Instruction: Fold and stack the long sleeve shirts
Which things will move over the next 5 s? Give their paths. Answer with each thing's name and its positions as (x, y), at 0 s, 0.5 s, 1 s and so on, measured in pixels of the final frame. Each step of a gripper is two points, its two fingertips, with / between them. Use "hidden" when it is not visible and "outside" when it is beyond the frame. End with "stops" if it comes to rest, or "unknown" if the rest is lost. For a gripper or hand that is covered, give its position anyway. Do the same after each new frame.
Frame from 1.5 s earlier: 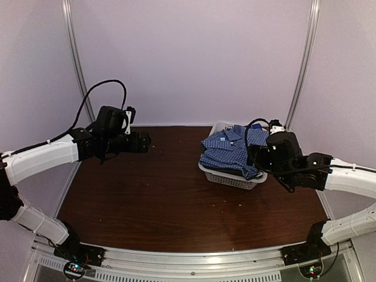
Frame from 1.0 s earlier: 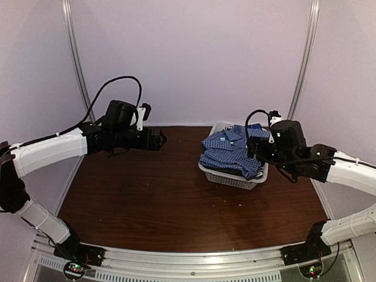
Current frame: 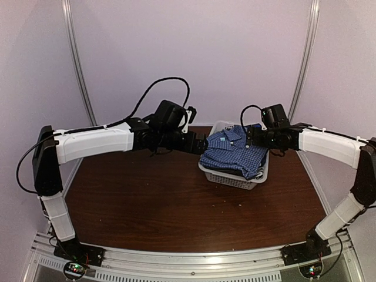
blue checked long sleeve shirt: (233, 150) (224, 146) (215, 142) (202, 140) (212, 134) (254, 110) (262, 118) (265, 123) (262, 131) (260, 135) (259, 143)
white laundry basket with clothes: (234, 157) (234, 157) (234, 157) (234, 157) (234, 157) (234, 157) (233, 158) (203, 154) (138, 141) (113, 139) (106, 137)
robot's left gripper: (186, 141)/(207, 145) (179, 139)/(201, 142) (182, 132)/(201, 135) (194, 134)/(211, 136) (192, 136)/(209, 138) (212, 138)/(229, 140) (222, 149)/(239, 150) (188, 148)/(206, 146) (119, 141)/(135, 134) (94, 137)/(110, 132) (94, 125)/(110, 120)
robot's right gripper: (247, 136)/(267, 140) (244, 144)/(254, 144) (226, 124)/(227, 124) (203, 119)/(204, 119) (213, 112)/(214, 112) (262, 82)/(263, 82) (270, 93)/(271, 93) (274, 100)/(276, 100) (270, 109)/(271, 109) (266, 113)/(267, 113) (264, 118)/(265, 118)

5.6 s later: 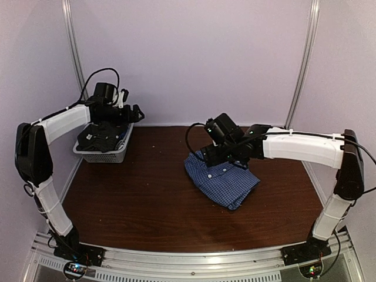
blue checked long sleeve shirt: (222, 178) (222, 178) (222, 178) (226, 173) (227, 163) (211, 180) (213, 191) (213, 191) (213, 191) (216, 186) (213, 172)
robot's left gripper: (128, 121)/(145, 117) (170, 152)/(187, 152) (179, 171)/(197, 170) (190, 178)/(208, 176) (194, 166)/(212, 162) (153, 166)/(171, 161) (162, 172)/(180, 172) (167, 174)/(183, 174) (173, 173)/(183, 173) (180, 171)/(181, 171) (185, 183)/(186, 183)
robot's right gripper: (206, 155)/(226, 148) (247, 170)/(264, 171) (247, 177)/(259, 181) (249, 162)/(249, 162) (229, 144)/(229, 144) (200, 210)/(204, 207) (216, 178)/(233, 174) (238, 176)/(253, 177) (234, 179)/(244, 180) (232, 165)/(232, 165) (233, 141)/(233, 141)

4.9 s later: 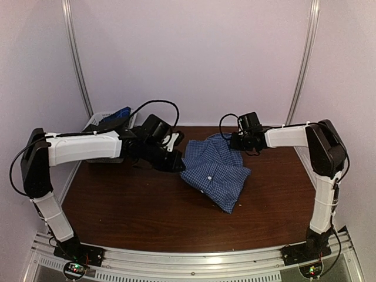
blue checked long sleeve shirt: (214, 171) (210, 174) (209, 176) (209, 176) (209, 176) (209, 176) (209, 176) (209, 177) (209, 181) (209, 190) (208, 196)
robot's left gripper: (184, 170)/(185, 170) (174, 201)/(185, 202) (170, 172)/(184, 172) (168, 173)/(180, 173) (177, 173)/(181, 172) (181, 166)/(181, 166) (172, 172)/(182, 172) (175, 179)/(185, 179) (188, 175)/(188, 175) (171, 227)/(173, 229) (181, 209)/(185, 213)
robot's right gripper: (233, 143)/(233, 143) (230, 145)/(238, 146) (239, 146)/(252, 147) (239, 168)/(252, 170) (236, 170)/(242, 171) (237, 166)/(237, 166) (230, 204)/(230, 204) (233, 216)/(233, 216) (235, 212)/(235, 212) (246, 229)/(247, 228) (237, 211)/(250, 208)

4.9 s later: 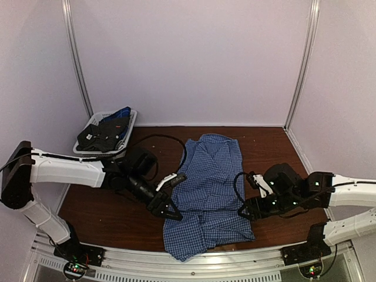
blue checked long sleeve shirt: (208, 196) (208, 196) (210, 196) (218, 191) (222, 189) stops
robot's left gripper: (178, 214)/(181, 219) (195, 189)/(204, 192) (200, 182)/(210, 182) (215, 173)/(225, 170) (212, 171)/(223, 169) (201, 175)/(213, 177) (192, 187)/(205, 189) (192, 187)/(205, 189) (196, 186)/(209, 189) (198, 189)/(209, 192) (206, 187)/(207, 187)
robot's right gripper: (238, 214)/(250, 210) (230, 184)/(240, 184) (228, 166)/(235, 168) (236, 159)/(241, 161) (236, 151)/(244, 153) (237, 159)/(247, 160) (244, 178)/(254, 179) (242, 187)/(252, 187) (239, 191)/(250, 191) (241, 188)/(244, 188) (243, 174)/(243, 174)

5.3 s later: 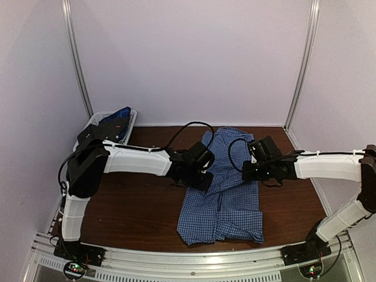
blue checked long sleeve shirt: (223, 189) (222, 187) (220, 183) (220, 177) (220, 174) (221, 179) (221, 179) (221, 179) (217, 176) (214, 172) (214, 170)
robot's left gripper: (207, 185)/(207, 185) (189, 155)/(189, 155) (146, 127)/(146, 127) (118, 88)/(118, 88) (128, 86)/(128, 86) (156, 138)/(164, 139) (173, 152)/(184, 153) (162, 159)/(171, 158) (150, 154)/(159, 153) (147, 149)/(156, 148) (151, 136)/(162, 135)
robot's right gripper: (244, 172)/(244, 172) (249, 171)/(249, 171) (267, 154)/(267, 154) (303, 106)/(303, 106) (300, 102)/(300, 102) (276, 144)/(284, 145) (254, 162)/(264, 164) (260, 172)/(268, 174) (270, 165)/(277, 168) (270, 152)/(277, 154) (264, 142)/(273, 144)

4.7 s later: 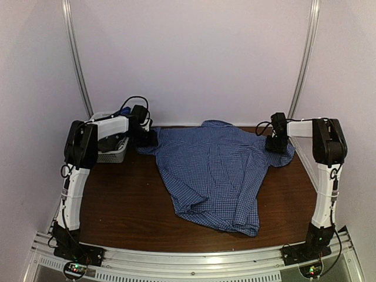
blue checked long sleeve shirt: (214, 170) (214, 170) (214, 170) (214, 170) (214, 171) (213, 175) (212, 178) (210, 180) stops
robot's left gripper: (148, 145)/(158, 145) (156, 138)/(168, 138) (180, 180)/(193, 186) (187, 199)/(201, 207) (190, 201)/(196, 204) (163, 208)/(166, 209) (145, 218)/(153, 219) (134, 200)/(145, 200) (157, 195)/(167, 197) (164, 200)/(173, 203) (160, 200)/(169, 202)
robot's right gripper: (269, 149)/(277, 150) (258, 143)/(268, 144) (243, 180)/(255, 180) (237, 219)/(249, 217) (234, 219)/(244, 219) (248, 218)/(248, 218) (264, 227)/(264, 227) (262, 221)/(272, 221) (256, 177)/(266, 180) (260, 167)/(265, 170) (262, 164)/(267, 167)

